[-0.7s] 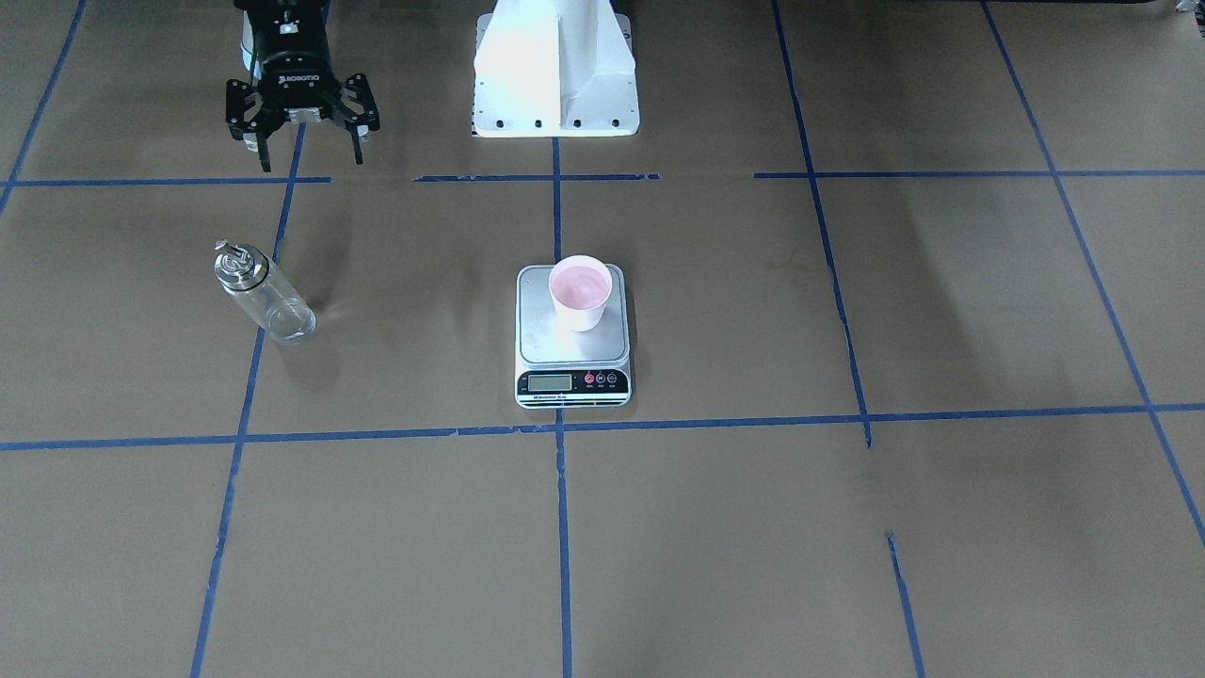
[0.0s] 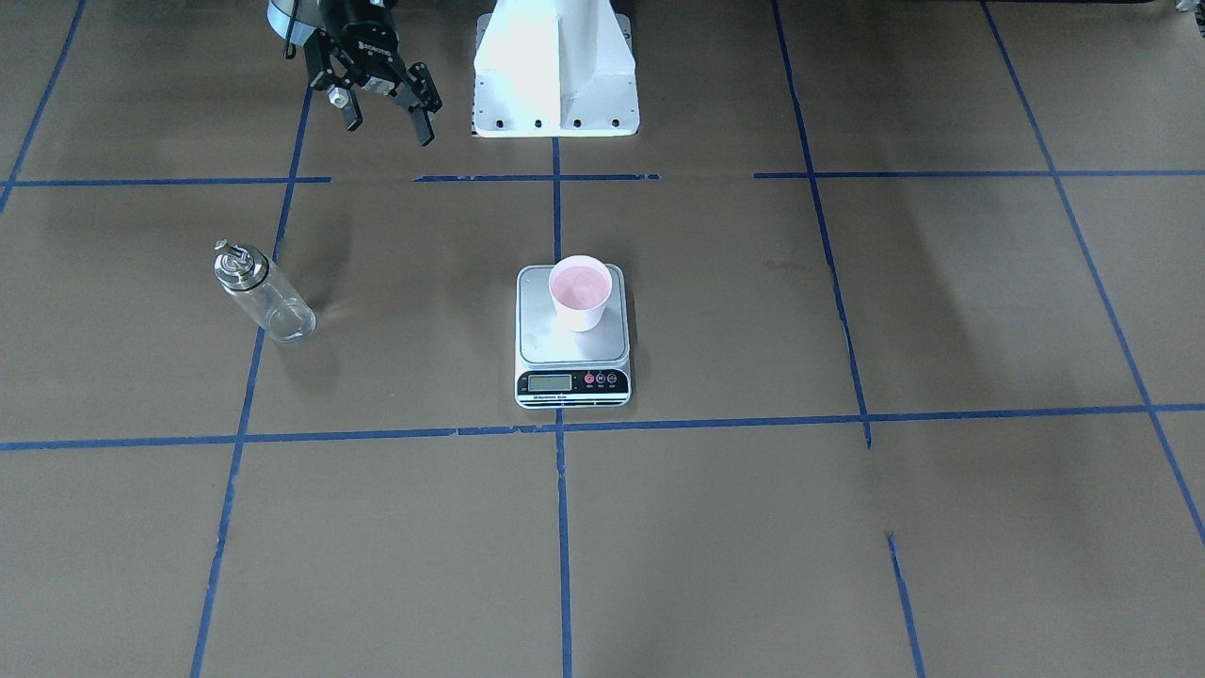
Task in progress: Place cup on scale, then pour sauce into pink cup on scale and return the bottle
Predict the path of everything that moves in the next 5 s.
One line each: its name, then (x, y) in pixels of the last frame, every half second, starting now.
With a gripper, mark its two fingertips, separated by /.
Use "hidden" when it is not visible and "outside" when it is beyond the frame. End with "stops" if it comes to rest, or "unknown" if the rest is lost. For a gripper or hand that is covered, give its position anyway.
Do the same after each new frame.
robot's right gripper: (423, 143)/(358, 128) (420, 133)/(359, 111) (399, 143)/(344, 106) (401, 152)/(348, 115) (359, 157)/(281, 136) (282, 159)/(189, 151) (141, 193)/(40, 179) (38, 237)/outside outside outside outside

